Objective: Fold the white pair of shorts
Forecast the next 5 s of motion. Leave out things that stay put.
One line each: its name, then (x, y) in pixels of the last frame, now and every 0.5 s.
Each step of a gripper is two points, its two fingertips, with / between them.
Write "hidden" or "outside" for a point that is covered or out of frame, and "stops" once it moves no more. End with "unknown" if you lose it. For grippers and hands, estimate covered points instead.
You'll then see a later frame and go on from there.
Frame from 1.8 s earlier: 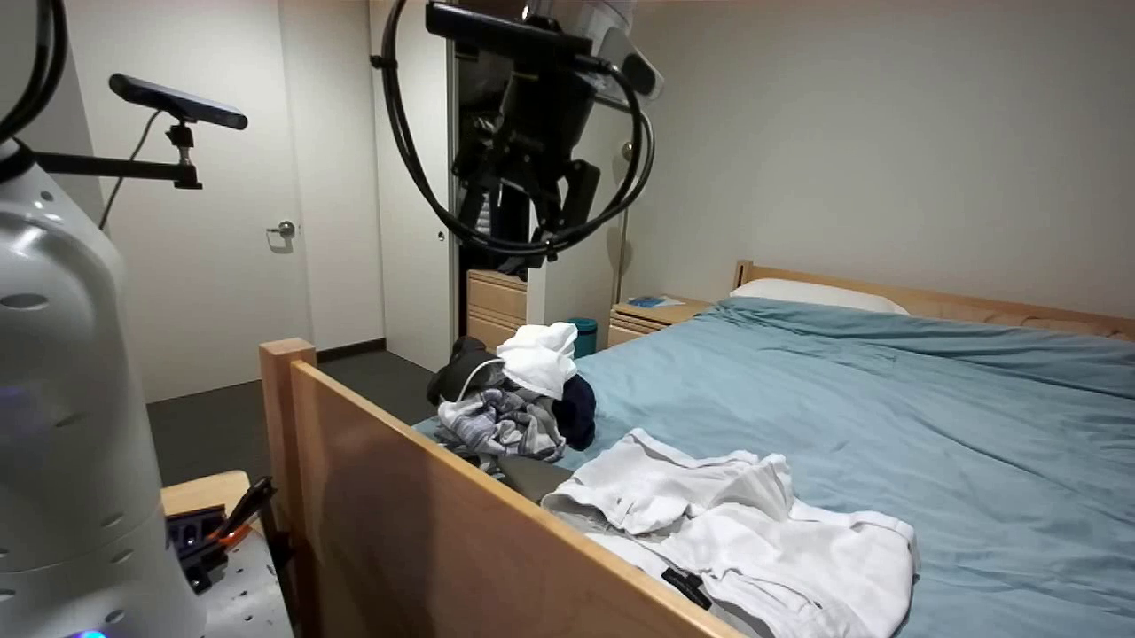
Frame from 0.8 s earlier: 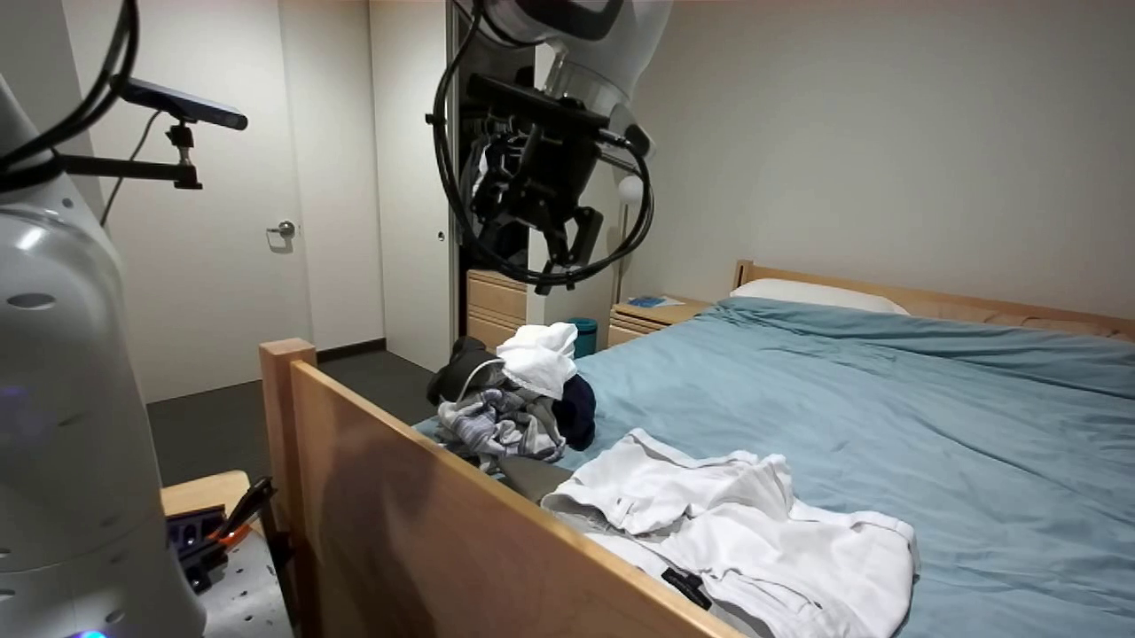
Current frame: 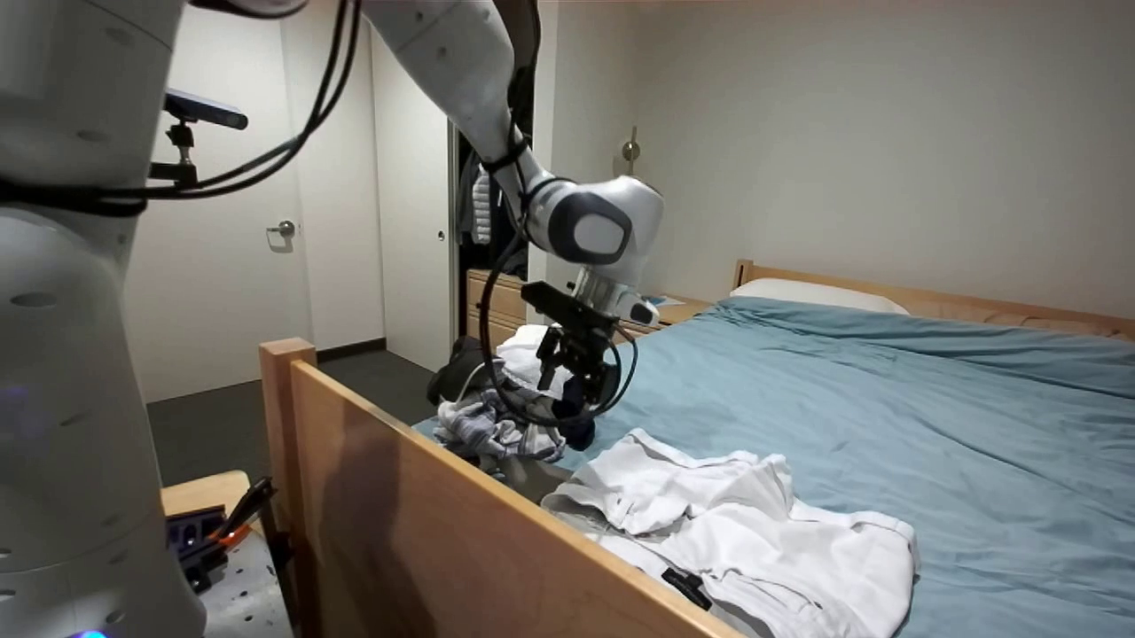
gripper: (577, 419)/(543, 390) (598, 462)/(572, 442) (598, 483)/(576, 472) (593, 486)/(582, 482) (600, 480)/(598, 480) (638, 491)/(636, 490) (716, 434)/(712, 432) (718, 412)/(714, 409) (687, 508)/(684, 504) (755, 515)/(752, 510) (760, 477)/(735, 445)

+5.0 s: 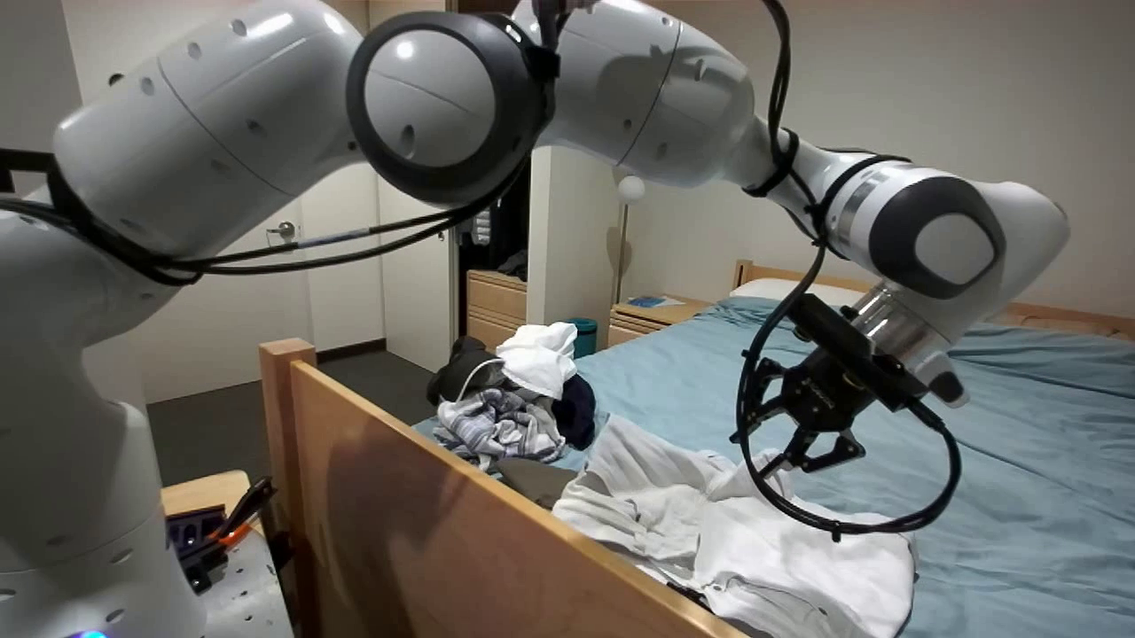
gripper: (760, 477)/(735, 445) (721, 431)/(679, 387) (623, 380)/(590, 356) (596, 372)/(568, 349) (589, 380)/(573, 355) (575, 420)/(572, 391) (584, 418)/(589, 391) (559, 444)/(580, 418) (558, 443)/(595, 419) (581, 447)/(627, 429) (551, 479)/(595, 480)

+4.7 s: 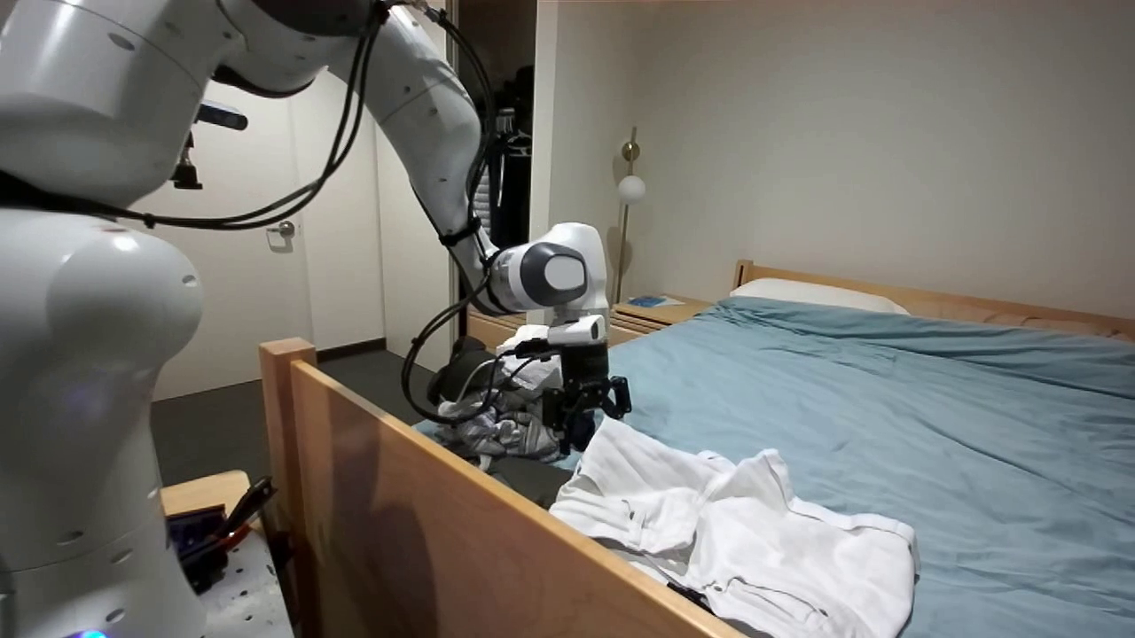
white shorts: (741, 535) (741, 535) (741, 535) (741, 535) (743, 536) (746, 537) (749, 533) (754, 533) (756, 531) (761, 529) (798, 523)
gripper: (568, 453)/(614, 442) (554, 490)/(599, 493) (569, 487)/(612, 494) (594, 492)/(631, 495) (621, 500)/(636, 494) (633, 495)/(637, 492) (648, 459)/(649, 456) (676, 445)/(677, 440) (690, 414)/(692, 409) (697, 408)/(698, 403) (815, 375)/(818, 370)

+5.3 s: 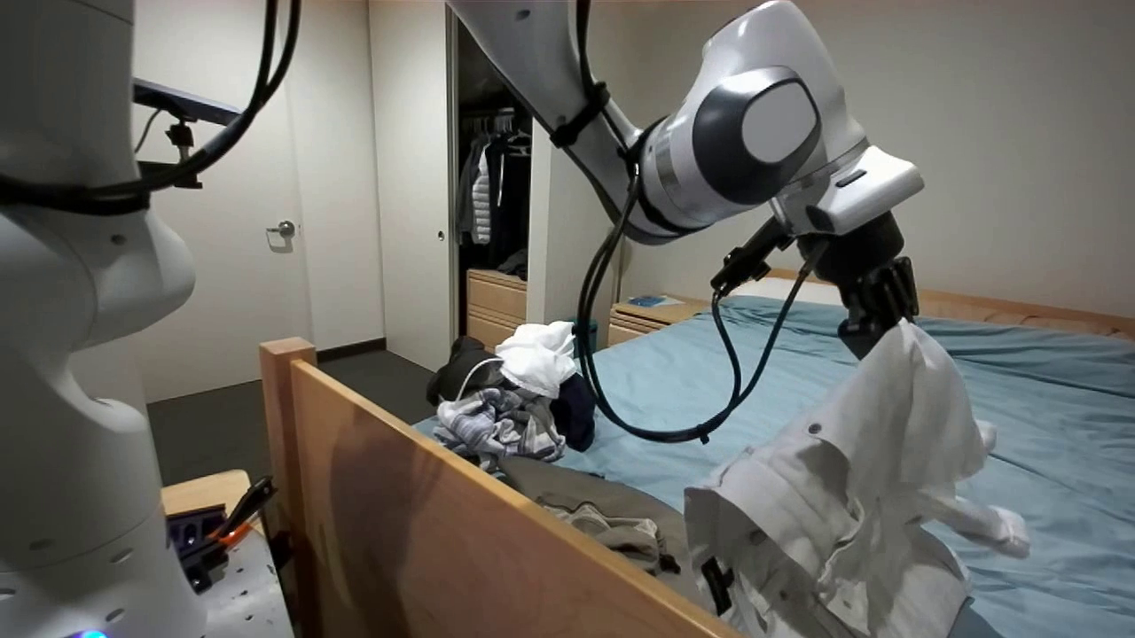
white shorts: (842, 516) (809, 527) (787, 536) (808, 548) (828, 564) (829, 574) (830, 583) (831, 589) (833, 590) (830, 594) (826, 597)
gripper: (911, 375)/(913, 369) (758, 410)/(759, 406) (754, 406)/(755, 402) (890, 445)/(893, 439) (895, 443)/(910, 413) (888, 457)/(911, 404) (905, 546)/(943, 493) (905, 543)/(943, 489) (904, 546)/(941, 493) (895, 607)/(935, 559) (912, 630)/(949, 581)

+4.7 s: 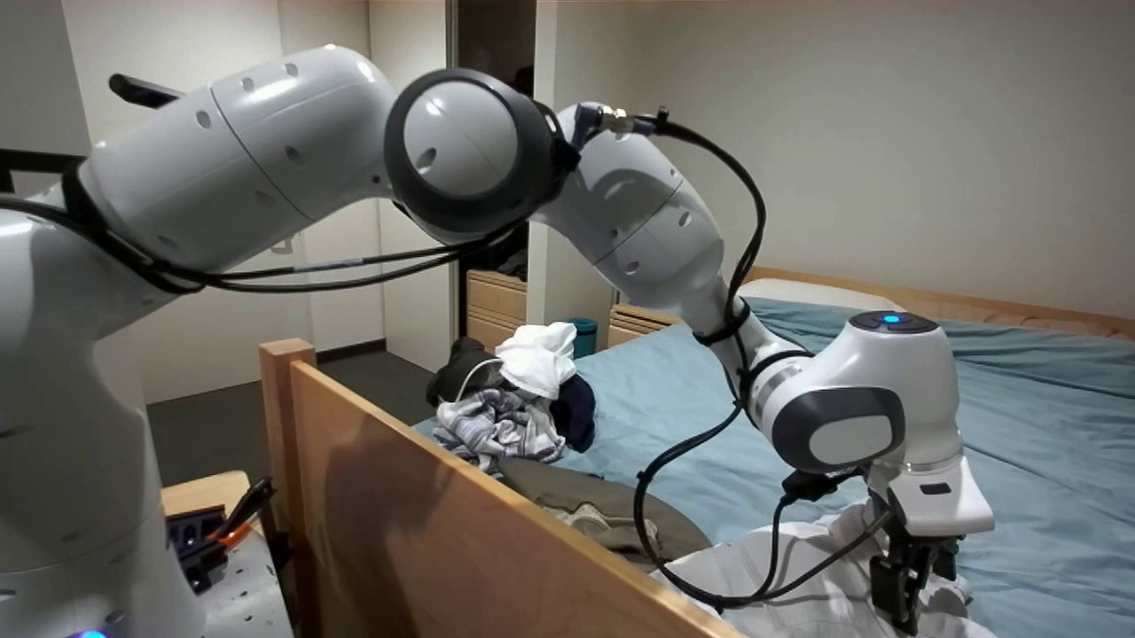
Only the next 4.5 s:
gripper: (907, 628)/(944, 580) (912, 629)/(947, 579) (972, 577)/(984, 518) (1005, 523)/(1006, 462) (1000, 524)/(1001, 463) (991, 414)/(951, 372) (843, 387)/(794, 361) (763, 388)/(714, 365) (668, 383)/(617, 364) (575, 392)/(518, 380)

